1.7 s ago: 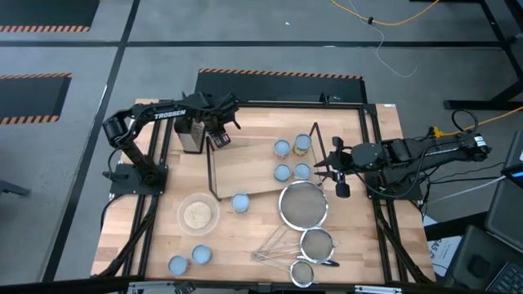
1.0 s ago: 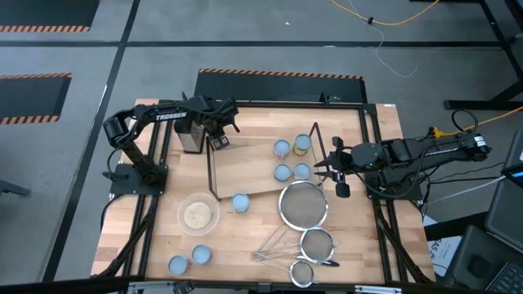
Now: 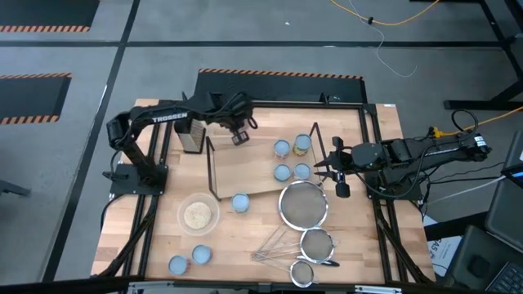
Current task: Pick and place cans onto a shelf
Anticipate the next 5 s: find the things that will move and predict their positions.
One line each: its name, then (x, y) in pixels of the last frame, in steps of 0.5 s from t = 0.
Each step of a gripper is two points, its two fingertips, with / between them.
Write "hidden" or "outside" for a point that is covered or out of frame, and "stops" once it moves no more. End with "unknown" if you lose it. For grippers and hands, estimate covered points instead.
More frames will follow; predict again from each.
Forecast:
can with light blue lid: hidden (263, 142) (264, 148) (262, 150) hidden hidden hidden hidden hidden hidden (257, 150)
robot's left gripper: (241, 122)/(241, 122) (261, 136)/(261, 136) (263, 149)/(263, 149) (258, 155)/(258, 155) (259, 152)/(259, 152) (260, 153)/(260, 153) (262, 152)/(263, 154) (263, 150)/(265, 154) (266, 169)/(267, 173) (252, 206)/(253, 211) (250, 206)/(250, 212)

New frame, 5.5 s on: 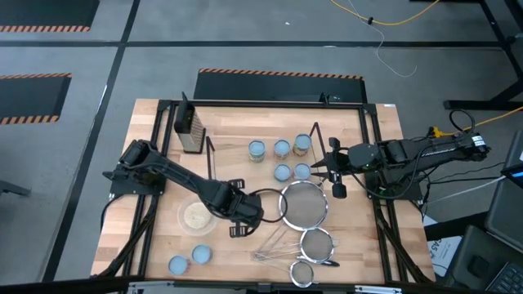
robot's left gripper: (246, 207)/(246, 212) (242, 206)/(242, 211) (246, 211)/(246, 212) (260, 204)/(260, 205) (243, 168)/(243, 168) (235, 155)/(235, 155) (239, 156)/(239, 156) (235, 152)/(235, 152) (234, 157)/(234, 157) stops

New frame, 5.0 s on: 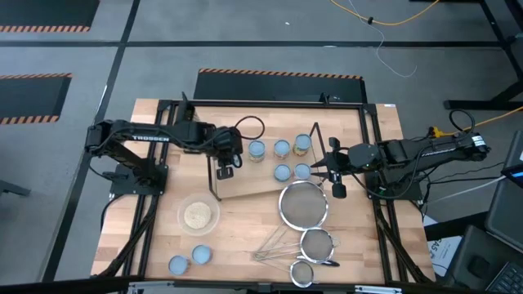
can with light blue lid: (202, 254) (202, 254) (202, 254) (202, 254) (202, 254) (202, 254) (205, 252) (210, 250) (213, 247) hidden hidden
robot's left gripper: (235, 156)/(235, 160) (243, 171)/(244, 175) (222, 239)/(224, 241) (211, 257)/(215, 258) (208, 256)/(212, 256) (208, 252)/(212, 252) (207, 254)/(210, 255) (209, 254)/(209, 255) (233, 253)/(234, 253) (267, 214)/(267, 214) (258, 182)/(258, 182)

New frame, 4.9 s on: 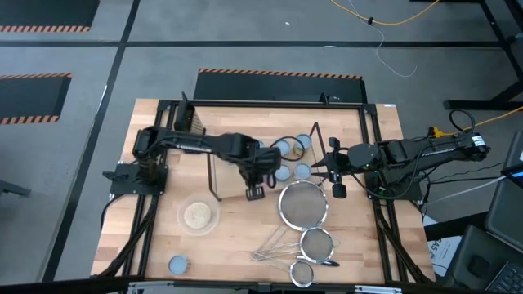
robot's left gripper: (259, 183)/(259, 183) (256, 181)/(256, 181) (256, 181)/(256, 181) (258, 180)/(258, 180) (261, 180)/(261, 180) (261, 178)/(261, 180) (261, 176)/(261, 180) (251, 195)/(251, 199) (211, 254)/(213, 258) (188, 279)/(189, 283) (180, 274)/(182, 279)

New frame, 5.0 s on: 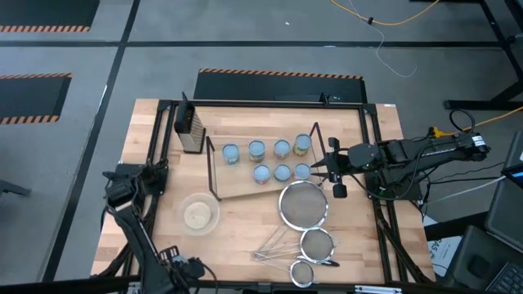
can with light blue lid: (179, 265) (179, 265) (179, 265) (180, 265) (186, 263) hidden hidden (235, 180) stops
robot's left gripper: (180, 274)/(182, 279) (179, 272)/(180, 277) (178, 273)/(180, 277) (178, 273)/(179, 277) (193, 275)/(193, 275) (240, 249)/(240, 249) (247, 198)/(247, 198) (240, 187)/(240, 187) stops

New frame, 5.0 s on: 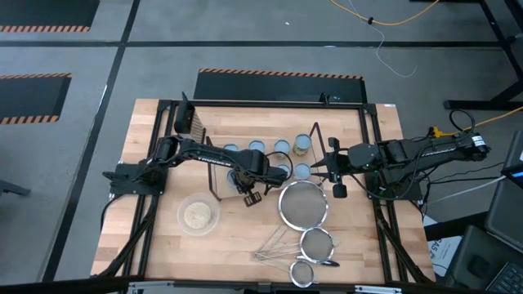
robot's left gripper: (240, 183)/(241, 186) (240, 182)/(241, 186) (240, 182)/(242, 185) (238, 170)/(239, 174) (214, 153)/(216, 158) (211, 161)/(212, 165) (215, 161)/(215, 165) (207, 155)/(207, 158) (208, 158)/(208, 161) stops
robot's right gripper: (311, 174)/(311, 167) (311, 174)/(311, 167) (311, 174)/(311, 167) (311, 174)/(311, 168) (312, 175)/(312, 168) (312, 175)/(312, 168) (312, 175)/(312, 168) (312, 175)/(312, 168) (312, 175)/(312, 168) (317, 171)/(316, 163) (341, 160)/(341, 153)

